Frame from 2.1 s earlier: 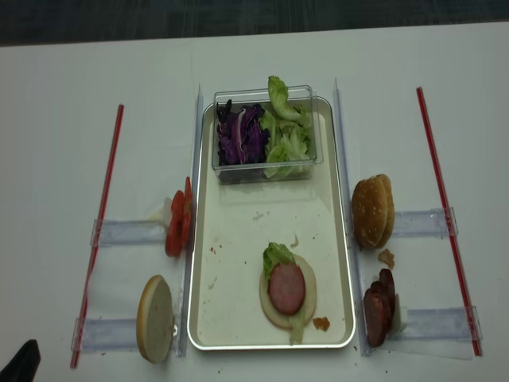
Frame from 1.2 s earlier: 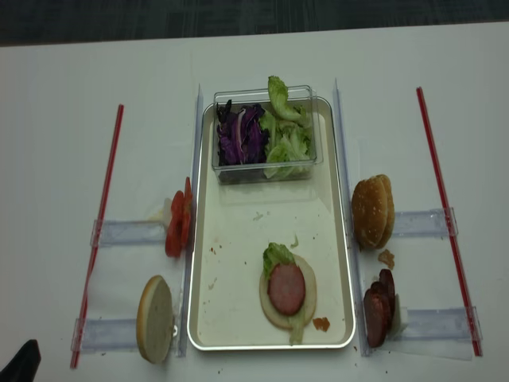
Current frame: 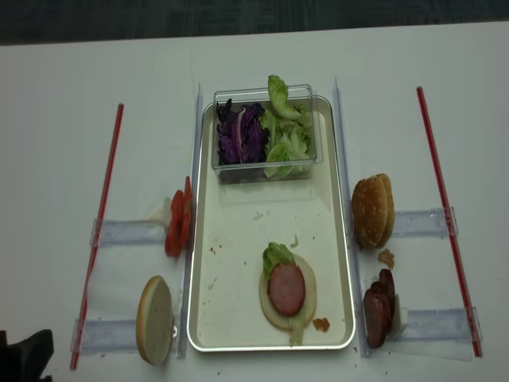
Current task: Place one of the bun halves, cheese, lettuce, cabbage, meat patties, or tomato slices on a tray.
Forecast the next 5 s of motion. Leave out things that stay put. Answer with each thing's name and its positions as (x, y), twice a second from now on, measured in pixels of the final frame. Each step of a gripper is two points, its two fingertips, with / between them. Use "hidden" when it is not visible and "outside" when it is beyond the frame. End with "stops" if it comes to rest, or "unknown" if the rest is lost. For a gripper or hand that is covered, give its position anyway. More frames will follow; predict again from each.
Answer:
robot's left gripper: outside/(13, 329) outside/(26, 298) (2, 259)/(41, 257) (27, 216)/(63, 215) (51, 158)/(84, 157) (76, 122)/(106, 121) (94, 109)/(121, 108) (105, 115)/(132, 112) (159, 116)/(186, 115) (202, 118)/(229, 118) (223, 118)/(249, 116)

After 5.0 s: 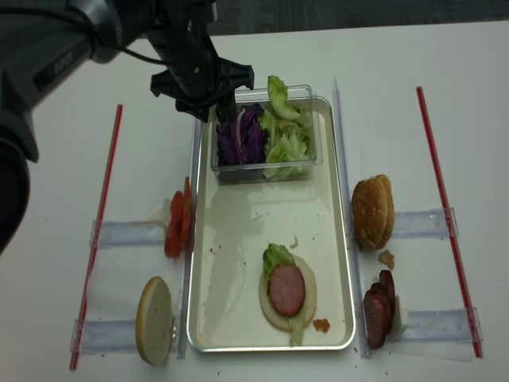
robot's left gripper: (221, 118)/(247, 116) (237, 116)/(263, 115) (243, 120)/(269, 118) (246, 132)/(270, 130) (243, 128)/(263, 126) (241, 125)/(262, 122) (243, 138)/(263, 136) (248, 137)/(261, 136) (252, 140)/(254, 140) (248, 137)/(251, 137) (247, 136)/(250, 136)

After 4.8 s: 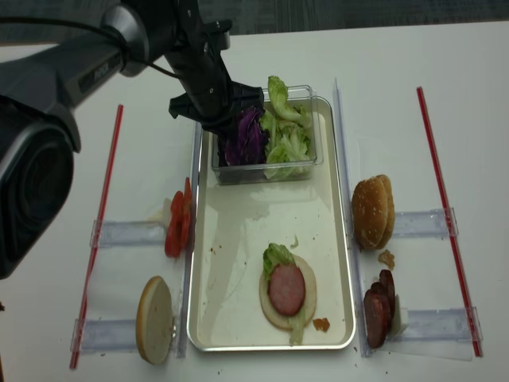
purple cabbage strip: (231, 135) (230, 123) (224, 119) (223, 113) (214, 131) (197, 174) (180, 222) (208, 240) (245, 259) (254, 268) (261, 275)
robot's left gripper: (247, 138)/(250, 138) (246, 123)/(250, 123) (236, 118)/(239, 118) (234, 116)/(237, 117) (227, 130)/(230, 130) (198, 171)/(201, 172) (184, 215)/(188, 216) (220, 232)/(222, 234) (271, 249)/(274, 252) (285, 256)/(287, 259) (292, 263)/(294, 265)

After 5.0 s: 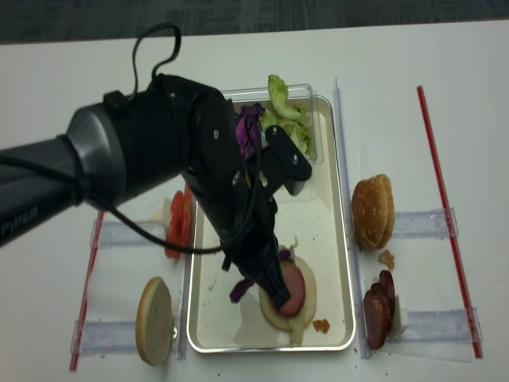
purple cabbage strip: (262, 275) (274, 286) (281, 291) (285, 291) (286, 293) (288, 295) (292, 299) stops
robot's left gripper: (293, 266)/(295, 269) (308, 285)/(309, 289) (316, 284)/(318, 287) (319, 281)/(321, 284) (319, 283)/(322, 285) (318, 279)/(326, 286) (313, 276)/(330, 291) (327, 254)/(346, 270) (311, 223)/(331, 237) (298, 180)/(319, 192) (266, 152)/(287, 162)

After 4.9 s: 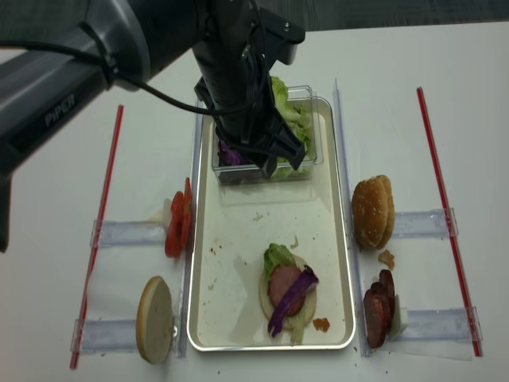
robot's left gripper: (278, 159)/(299, 170) (216, 126)/(237, 133) (135, 103)/(157, 106) (71, 94)/(93, 94) (48, 100)/(72, 101) (20, 149)/(47, 149) outside/(25, 201) outside/(13, 266) outside/(16, 331) (2, 332)/(31, 333) outside/(17, 331)

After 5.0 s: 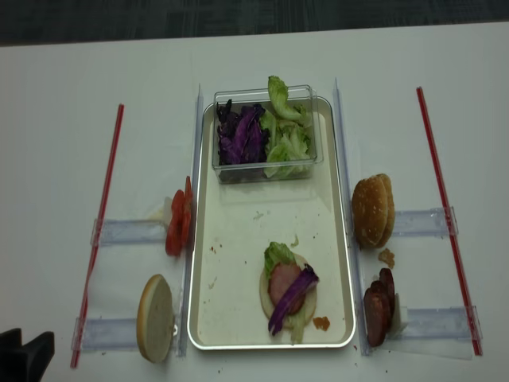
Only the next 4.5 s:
robot's left gripper: outside/(18, 331) outside/(3, 334) outside stops

